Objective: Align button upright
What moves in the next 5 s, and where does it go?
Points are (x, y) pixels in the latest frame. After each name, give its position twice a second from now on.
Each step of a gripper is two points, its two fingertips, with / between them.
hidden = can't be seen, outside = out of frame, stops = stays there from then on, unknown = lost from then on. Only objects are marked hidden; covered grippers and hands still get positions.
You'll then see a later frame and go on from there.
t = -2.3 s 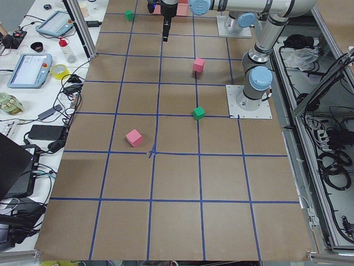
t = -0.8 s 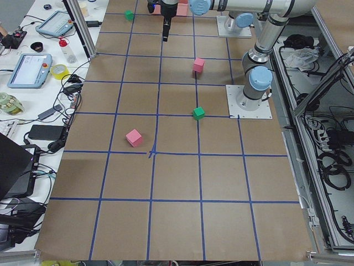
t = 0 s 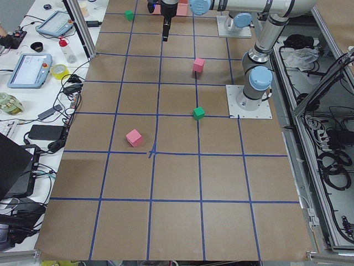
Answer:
robot's right gripper: outside outside outside outside (170, 3)/outside (172, 7)/(174, 1) (173, 8)/(175, 2) (172, 5)/(173, 3) outside outside (154, 15)/(155, 12)

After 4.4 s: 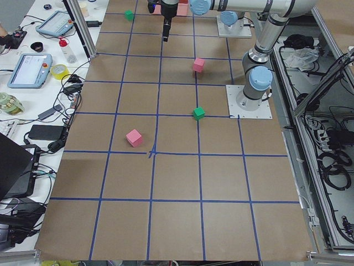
yellow-capped push button: hidden hidden (145, 27) (145, 42) (145, 54) (147, 56) stops
robot's left gripper: (165, 42)/(167, 31) (165, 42)/(167, 31) (165, 42)/(167, 31) (165, 42)/(167, 31) (165, 42)/(167, 31) (165, 42)/(167, 31) (165, 42)/(167, 31) (165, 42)/(167, 31) (163, 43)/(165, 32) (155, 46)/(158, 36) (158, 51)/(159, 42)
robot's right gripper: outside (156, 7)/(157, 5) (149, 34)/(151, 31) (148, 50)/(150, 47) (149, 57)/(150, 54) (151, 59)/(153, 55) (150, 54)/(153, 47) (153, 35)/(156, 27) (165, 9)/(166, 2) outside outside

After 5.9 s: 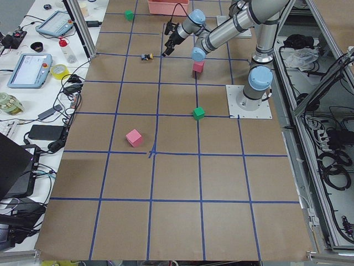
robot's left gripper: (164, 56)/(166, 47) (164, 60)/(166, 50) (161, 61)/(162, 51) (157, 60)/(157, 51) (154, 60)/(154, 51) (153, 61)/(153, 53) (151, 60)/(151, 54) (150, 60)/(150, 55) (150, 57)/(150, 53) (150, 55)/(150, 51) (152, 55)/(153, 52)

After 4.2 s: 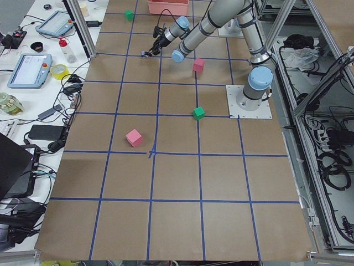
yellow-capped push button: (147, 54) (150, 53) (152, 52) (156, 51) (160, 52) (162, 53) stops
robot's left gripper: (150, 56)/(150, 52) (150, 55)/(150, 51) (155, 53)/(155, 49) (162, 49)/(159, 45) (166, 50)/(163, 47) (165, 52)/(161, 49) (164, 50)/(155, 42) (163, 49)/(156, 40) (165, 50)/(165, 40) (169, 43)/(172, 32) (167, 42)/(169, 32)

